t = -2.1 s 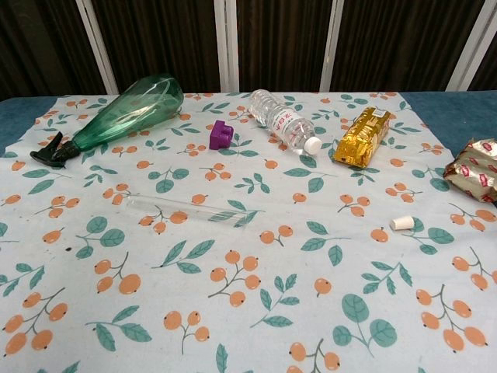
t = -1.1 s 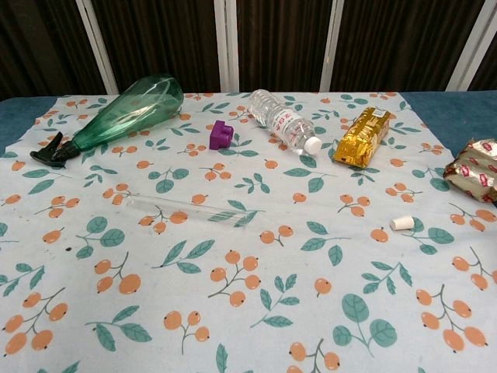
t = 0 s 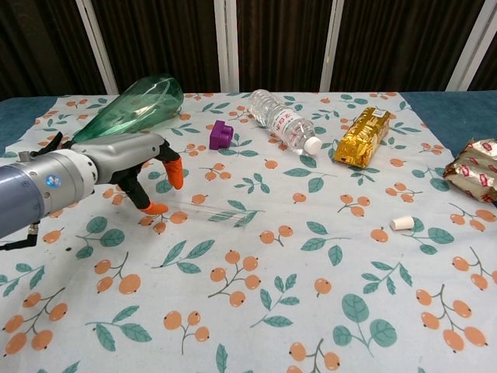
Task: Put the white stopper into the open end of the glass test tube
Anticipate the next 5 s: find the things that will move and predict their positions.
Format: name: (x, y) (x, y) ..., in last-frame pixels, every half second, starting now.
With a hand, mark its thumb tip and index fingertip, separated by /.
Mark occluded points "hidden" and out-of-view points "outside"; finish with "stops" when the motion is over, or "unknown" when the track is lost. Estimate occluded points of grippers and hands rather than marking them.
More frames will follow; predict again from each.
glass test tube: (187, 211) (187, 211) (187, 211) (189, 211) (194, 198) (195, 169) (184, 140) (177, 109) (175, 98) (172, 91) (172, 92)
left robot hand: (166, 208)/(179, 187) (185, 216)/(189, 197) (185, 217)/(191, 201) (187, 216)/(191, 202) (190, 204)/(192, 191) (189, 177)/(185, 165) (178, 149)/(173, 138) (170, 119)/(165, 108) (168, 108)/(164, 98) (165, 101)/(162, 91) (165, 103)/(161, 93)
right robot hand: outside outside outside outside outside outside (450, 200)/(431, 138) (413, 219)/(396, 177) (411, 233)/(396, 201) (402, 226)/(392, 204) (406, 232)/(396, 211)

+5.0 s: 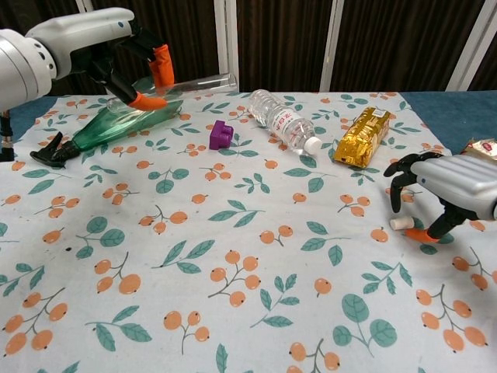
glass test tube: (172, 92) (174, 97) (180, 107) (200, 132) (221, 133) (229, 133) (241, 133) (252, 139) (251, 143) (246, 148) (255, 150)
white stopper: (402, 223) (402, 216) (404, 187) (408, 98) (392, 62) (361, 72) (342, 81) (339, 86) (339, 91) (335, 95) (332, 99)
left robot hand: (165, 103)/(161, 93) (166, 107)/(162, 97) (173, 118)/(167, 109) (197, 143)/(188, 136) (220, 144)/(209, 138) (230, 142)/(217, 135) (243, 142)/(230, 136) (253, 147)/(240, 141) (253, 151)/(240, 144) (249, 154)/(238, 146) (257, 157)/(247, 148)
right robot hand: (406, 232)/(396, 211) (406, 225)/(401, 208) (408, 196)/(405, 179) (411, 109)/(412, 90) (395, 73)/(394, 52) (365, 81)/(361, 62) (346, 90)/(340, 72) (344, 95)/(338, 77) (345, 99)/(339, 82) (340, 103)/(335, 85) (337, 107)/(331, 90)

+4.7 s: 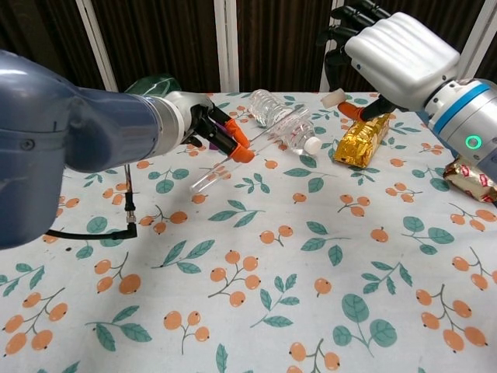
glass test tube: (251, 150) (257, 151) (262, 155) (261, 153) (260, 153) (264, 154) (269, 154) (271, 154) (274, 155) (274, 154) (262, 150)
white stopper: (334, 99) (330, 99) (330, 101) (331, 104) (331, 106) (326, 110) (324, 111) (322, 112) (323, 112) (324, 111) (321, 120)
left robot hand: (253, 156)/(242, 148) (259, 158)/(250, 148) (266, 161)/(256, 152) (263, 160)/(254, 151) (262, 160)/(253, 151) (266, 162)/(256, 153) (269, 163)/(261, 154) (272, 164)/(264, 154) (275, 166)/(266, 156) (276, 164)/(268, 154) (267, 157)/(257, 146)
right robot hand: (339, 106)/(333, 89) (335, 107)/(330, 90) (335, 110)/(330, 92) (336, 111)/(331, 94) (335, 114)/(330, 96) (330, 117)/(325, 100) (328, 118)/(323, 101) (328, 119)/(321, 103) (327, 119)/(321, 103) (329, 118)/(317, 95) (336, 115)/(302, 60)

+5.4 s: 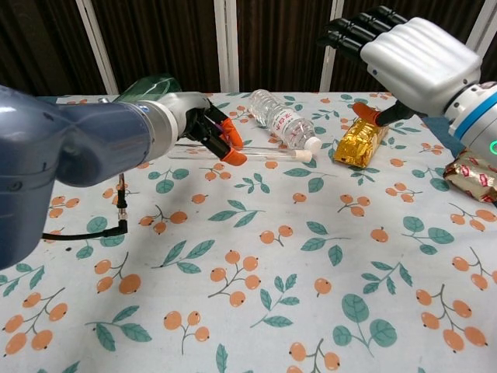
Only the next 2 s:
glass test tube: (237, 153) (204, 180) (187, 203) (187, 216) (187, 216)
white stopper: (301, 156) (270, 187) (252, 203) stops
left robot hand: (245, 159)/(233, 148) (212, 188)/(203, 175) (180, 198)/(178, 182) (130, 179)/(137, 144) outside
right robot hand: (353, 106)/(318, 44) (372, 98)/(336, 30) (386, 102)/(352, 33) (427, 128)/(406, 42) outside

